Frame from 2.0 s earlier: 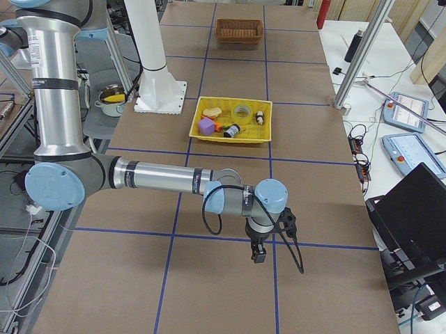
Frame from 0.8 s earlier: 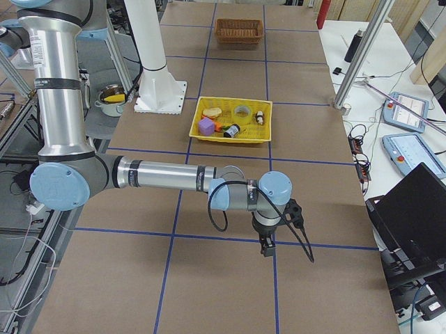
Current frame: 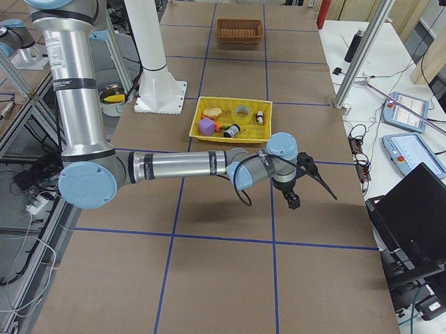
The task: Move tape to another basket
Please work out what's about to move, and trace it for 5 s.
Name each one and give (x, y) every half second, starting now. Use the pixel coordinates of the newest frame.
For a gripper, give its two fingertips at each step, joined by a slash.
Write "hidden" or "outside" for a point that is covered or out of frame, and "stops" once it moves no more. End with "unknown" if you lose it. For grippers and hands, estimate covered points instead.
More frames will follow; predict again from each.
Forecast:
yellow tape roll: (242, 114) (242, 114) (242, 114) (242, 114) (242, 114) (242, 114) (242, 114) (243, 111) (247, 104) (254, 93) (258, 81)
robot's right gripper: (279, 187)/(291, 205) (273, 140)/(285, 156) (259, 111)/(268, 126) (246, 107)/(253, 121) (240, 110)/(245, 123) (238, 115)/(243, 128) (237, 118)/(241, 127) (240, 119)/(242, 122) (247, 106)/(249, 109) (258, 95)/(260, 98) (263, 83)/(264, 86)

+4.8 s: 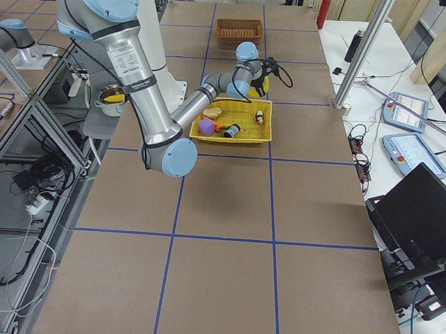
yellow tape roll: (258, 86) (258, 75) (257, 63) (260, 53) (268, 48) (267, 45) (264, 42) (261, 41) (257, 39) (255, 38) (254, 37)
robot's left gripper: outside outside (276, 0)/(269, 4) (271, 17)/(263, 19) (265, 26)/(256, 26) (261, 27)/(251, 25) (261, 27)/(251, 25) (261, 28)/(252, 26) (261, 29)/(252, 27) (259, 31)/(250, 29) (257, 33)/(250, 31)
robot's right gripper: (261, 88)/(263, 92) (263, 79)/(264, 82) (261, 68)/(263, 72) (265, 59)/(266, 62) (272, 56)/(273, 59) (272, 51)/(273, 54) (265, 48)/(266, 51) (259, 47)/(261, 50) (259, 45)/(260, 48) stops

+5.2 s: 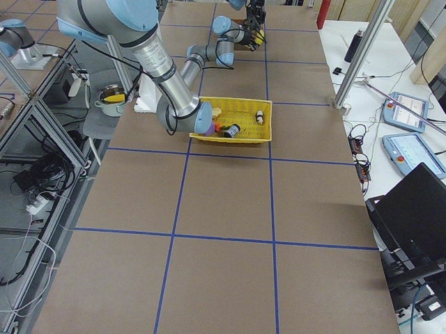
yellow tape roll: (254, 37) (253, 37) (253, 36) (255, 34) (260, 28) (260, 22) (255, 16) (250, 10) (246, 15) (243, 21) (244, 29)
robot's left gripper: (256, 33)/(250, 32) (256, 33)/(250, 32) (256, 34)/(251, 33) (259, 31)/(254, 30) (263, 24)/(260, 23) (262, 13)/(262, 11) (254, 7)/(255, 5) (246, 10)/(248, 9) (243, 15)/(243, 14) stops
robot's right gripper: (256, 43)/(258, 46) (250, 38)/(257, 50) (246, 43)/(253, 56) (266, 61)/(272, 75) (295, 96)/(301, 109) (306, 138)/(315, 154) (293, 184)/(305, 204) (274, 212)/(286, 234) (271, 215)/(283, 238) stops

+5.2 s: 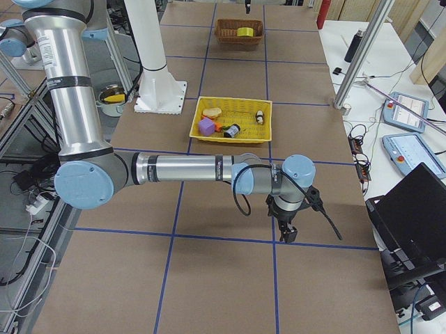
robot's left gripper: (249, 13)/(249, 11) outside outside outside outside outside stops
robot's right gripper: (271, 216)/(282, 239) (271, 216)/(282, 239) (270, 217)/(281, 239) (268, 219)/(278, 242) (266, 220)/(276, 244) (263, 223)/(273, 247) (261, 228)/(270, 253) (257, 233)/(265, 259) stops

